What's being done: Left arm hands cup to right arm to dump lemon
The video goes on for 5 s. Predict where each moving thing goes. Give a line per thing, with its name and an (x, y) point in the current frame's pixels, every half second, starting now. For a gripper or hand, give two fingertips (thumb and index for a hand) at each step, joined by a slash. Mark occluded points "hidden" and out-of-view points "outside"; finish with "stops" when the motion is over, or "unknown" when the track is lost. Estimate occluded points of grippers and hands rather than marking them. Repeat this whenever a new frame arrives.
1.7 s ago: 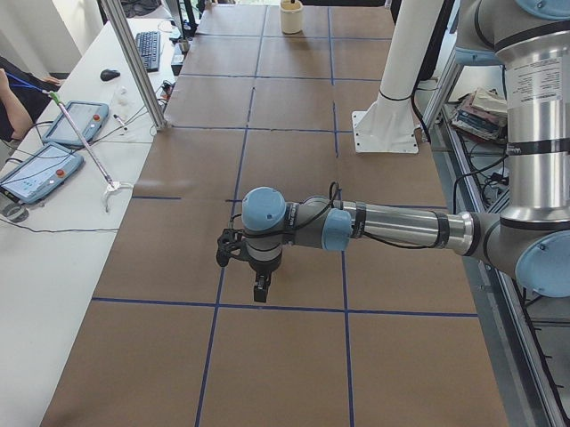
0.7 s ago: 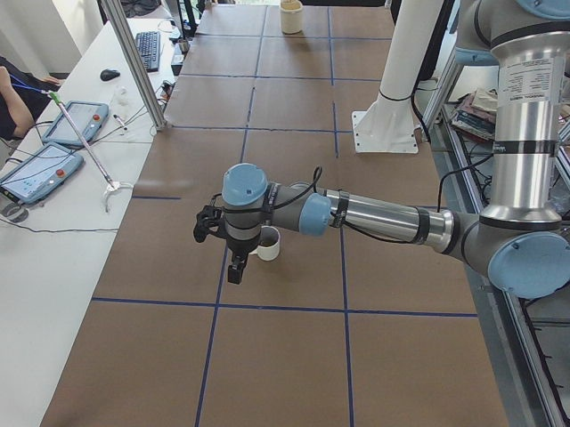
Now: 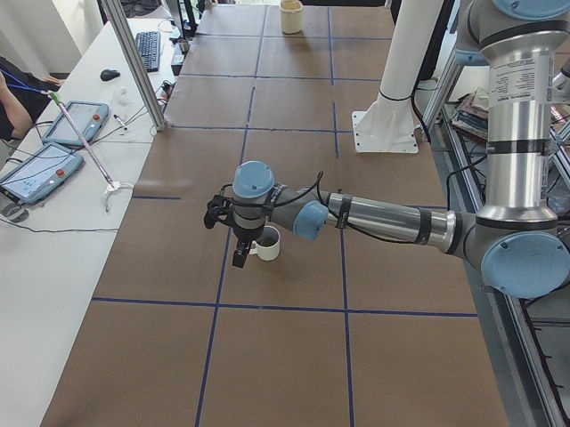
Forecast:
white cup with handle: (267, 244) (267, 244) (267, 244) (264, 239) (257, 228) (251, 218) (244, 187) (236, 143) (243, 120) (253, 109) (263, 101)
robot's left gripper: (243, 263)/(252, 236) (260, 256)/(263, 233) (267, 258)/(267, 242) (268, 258)/(268, 245) (269, 249)/(269, 246) (257, 230)/(257, 229) (241, 187)/(241, 186) (240, 144)/(240, 143) (249, 120)/(248, 119) (260, 106)/(259, 105) (272, 100)/(272, 99)
robot's right gripper: (289, 1)/outside (289, 2)/outside (289, 2)/outside (289, 2)/outside (289, 2)/outside (287, 1)/outside (277, 12)/(265, 6) (272, 45)/(257, 39) (282, 79)/(266, 69) (291, 95)/(276, 84) (291, 97)/(276, 87)

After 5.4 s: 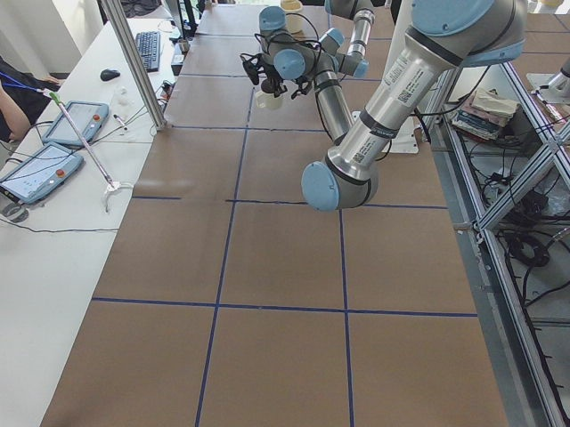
white cup with handle: (271, 95) (276, 92) (280, 90) (281, 88) (282, 87) (283, 86) (274, 76) (259, 60) (253, 44) (251, 27) (257, 10)
robot's left gripper: (277, 97)/(276, 96) (282, 95)/(282, 94) (285, 91)/(285, 91) (287, 89)/(287, 89) (290, 91)/(288, 84) (288, 99)/(283, 80) (269, 138)/(269, 119) (250, 183)/(258, 164) (249, 192)/(257, 172) stops
robot's right gripper: (291, 98)/(275, 86) (290, 97)/(275, 85) (290, 97)/(274, 85) (290, 97)/(274, 85) (289, 97)/(275, 87) (291, 99)/(277, 89) (282, 89)/(271, 81) (263, 74)/(256, 66) (249, 58)/(245, 50) (246, 43)/(241, 36) (263, 18)/(260, 15)

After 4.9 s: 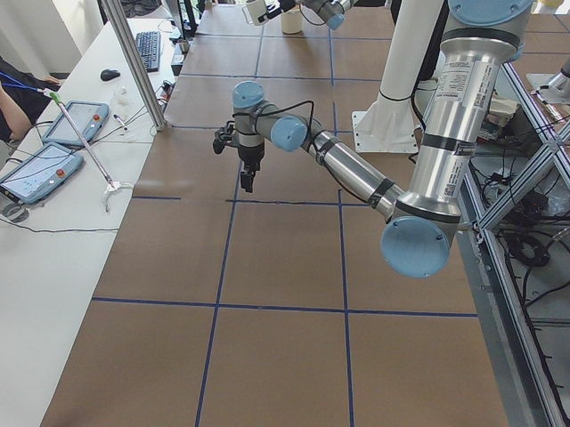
white cup with handle: (256, 11) (268, 7) (280, 3) (286, 1) hidden hidden hidden hidden hidden hidden hidden
robot's right gripper: (260, 21)/(257, 17) (277, 7)/(274, 7) (287, 5)/(284, 9) outside/(293, 8) outside/(296, 6) outside/(295, 2) outside outside stops

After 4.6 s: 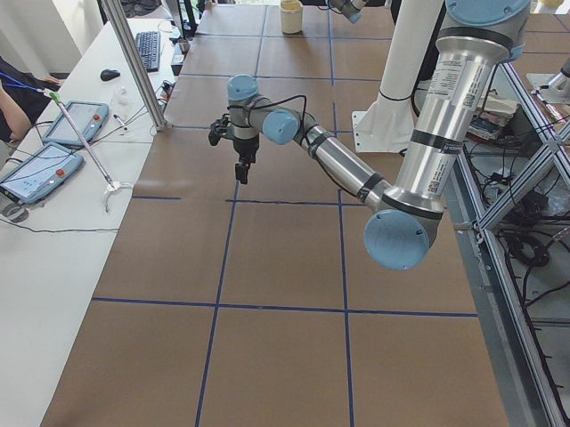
white cup with handle: hidden hidden hidden hidden hidden hidden (250, 61) (250, 68) (249, 82) (250, 94) (257, 100)
robot's left gripper: (244, 183)/(252, 164) (244, 183)/(252, 164) (245, 184)/(253, 165) (246, 185)/(253, 166) (246, 185)/(253, 166) (246, 183)/(254, 164) (247, 172)/(253, 153) (244, 148)/(246, 130) (244, 127)/(244, 110) (253, 114)/(252, 98) (259, 108)/(256, 92)
robot's right gripper: outside outside outside outside outside (264, 16)/(259, 14) (255, 56)/(249, 51) (253, 91)/(248, 81) (249, 104)/(244, 91) (253, 111)/(247, 96) (262, 116)/(256, 101)

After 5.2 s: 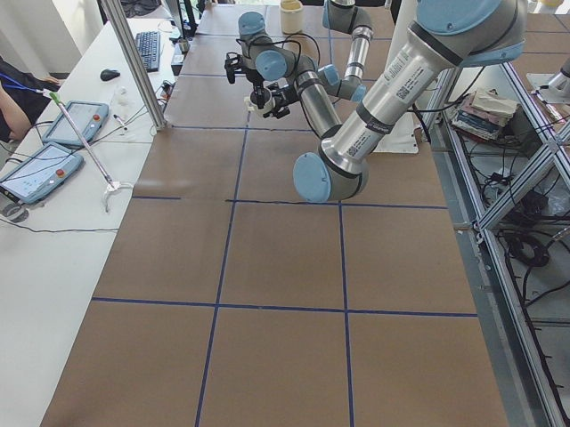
white cup with handle: (260, 102) (262, 103) (263, 103) (265, 103) (265, 104) (260, 108) (249, 115) (239, 122) (238, 157) (248, 193) (253, 215)
robot's left gripper: (261, 109)/(258, 94) (266, 109)/(264, 98) (266, 110)/(264, 101) (266, 111)/(264, 102) (265, 106)/(265, 105) (263, 110)/(263, 109) (249, 116)/(249, 115) (234, 129)/(234, 128) (233, 157)/(233, 157) (243, 196)/(243, 195) (252, 217)/(252, 216)
robot's right gripper: (263, 116)/(257, 101) (265, 116)/(258, 101) (268, 116)/(262, 102) (269, 116)/(263, 102) (270, 117)/(263, 101) (270, 116)/(263, 100) (270, 117)/(264, 100) (273, 112)/(265, 97) (264, 106)/(255, 90) (243, 91)/(237, 78) (239, 70)/(235, 59)

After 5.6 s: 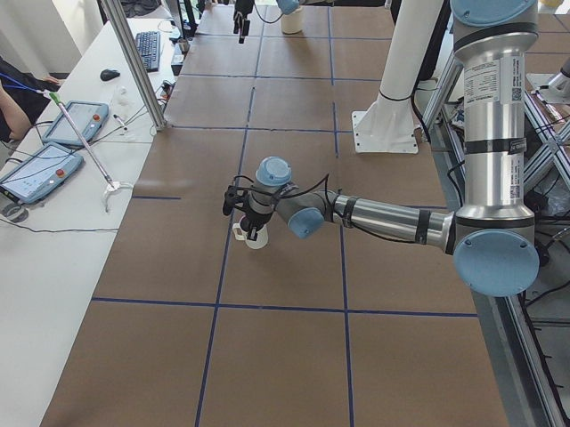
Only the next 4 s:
person's hand: outside outside outside outside outside (19, 68)/(27, 77) (28, 75)/(36, 85) (38, 84)/(46, 93) (47, 92)/(55, 102)
robot's left gripper: (250, 235)/(250, 234) (255, 240)/(256, 238) (252, 256)/(258, 241) (247, 285)/(259, 258) (273, 310)/(281, 279) stops
robot's right gripper: (241, 45)/(236, 37) (244, 43)/(238, 35) (245, 36)/(239, 27) (252, 18)/(247, 10) (275, 15)/(271, 8) (287, 7)/outside (291, 3)/outside stops

